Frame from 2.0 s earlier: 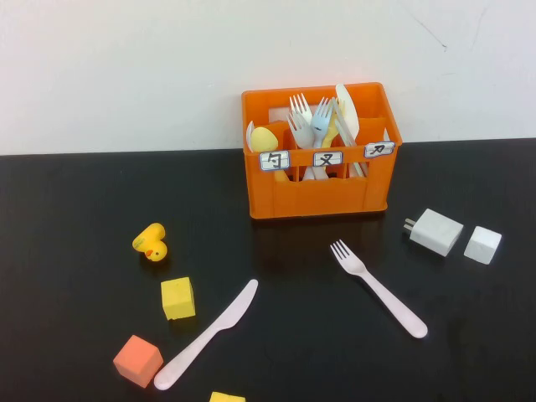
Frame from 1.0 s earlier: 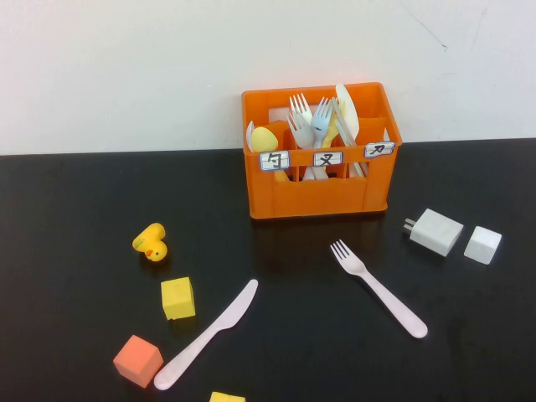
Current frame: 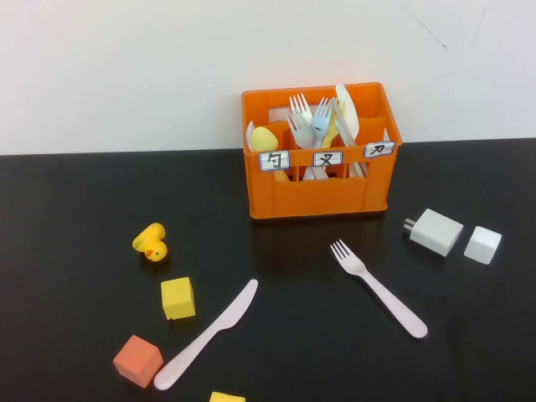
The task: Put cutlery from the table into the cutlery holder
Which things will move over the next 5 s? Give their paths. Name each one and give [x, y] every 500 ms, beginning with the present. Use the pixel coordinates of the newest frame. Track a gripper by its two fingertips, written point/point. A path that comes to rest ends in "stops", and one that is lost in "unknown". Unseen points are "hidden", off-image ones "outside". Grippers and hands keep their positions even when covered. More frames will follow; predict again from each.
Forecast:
pink plastic knife: [208, 335] [208, 335] [208, 335] [208, 335] [208, 335] [208, 335] [208, 335] [208, 335] [208, 335] [208, 335] [217, 297]
robot's left gripper: outside outside outside [30, 256]/[30, 256] [174, 296]/[174, 296] [184, 322]/[184, 322] [185, 329]/[185, 329] [183, 338]/[210, 341] [196, 335]/[221, 342] [209, 347]/[216, 350] [213, 322]/[220, 325]

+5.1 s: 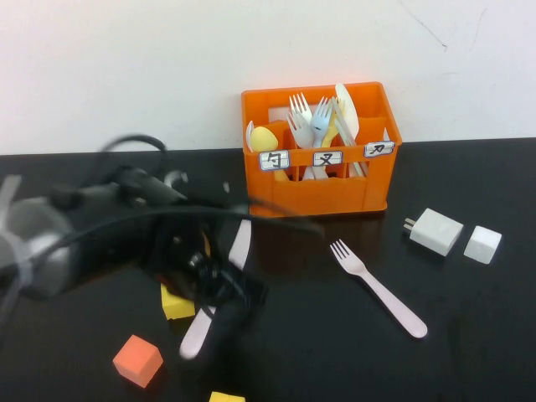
pink plastic knife: [219, 287] [276, 110] [317, 59] [271, 33] [291, 48] [312, 62] [329, 55] [347, 48] [356, 55] [362, 66] [361, 88]
robot's left gripper: [220, 295]/[227, 297] [274, 120]/[283, 121] [312, 65]/[320, 67] [268, 35]/[277, 35] [283, 50]/[292, 51] [309, 58]/[317, 59] outside [355, 39]/[363, 40] [363, 45]/[370, 46] [370, 55]/[376, 57] [364, 78]/[376, 80]

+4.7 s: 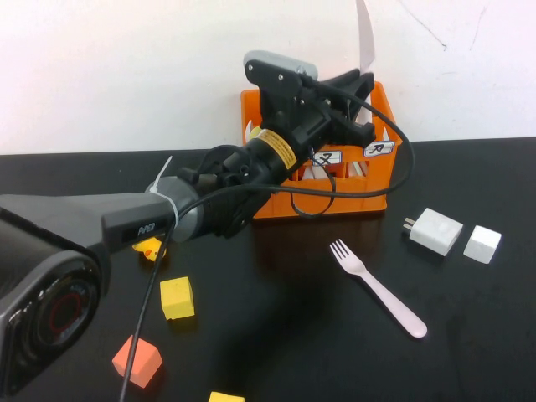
pink plastic knife: [365, 70] [359, 99] [353, 128] stops
pink plastic fork: [379, 289] [379, 289] [379, 289] [379, 289] [379, 289] [379, 289] [379, 289] [374, 293] [363, 296] [351, 270] [335, 168]
robot's left gripper: [369, 72]/[375, 74] [354, 80]/[384, 86] [351, 22]/[356, 24] [187, 6]/[187, 6] [27, 169]/[27, 169] outside outside outside outside outside outside
robot's right gripper: outside outside outside outside [534, 314]/[534, 314] [445, 276]/[445, 276] [398, 296]/[409, 269] [359, 304]/[373, 274] [349, 304]/[352, 293] [347, 297]/[349, 289] [318, 182]/[324, 173]

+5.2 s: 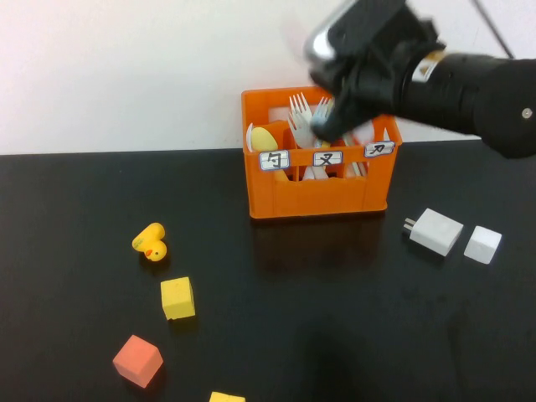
pink plastic fork: [327, 82] [324, 49] [306, 77] [301, 93] [313, 146] stops
robot's right gripper: [315, 74]/[323, 65] [321, 35]/[331, 33] [296, 58]/[306, 54] [291, 90]/[302, 84] [283, 94]/[309, 81] [281, 18]/[300, 3] outside [451, 155]/[451, 155] outside outside outside

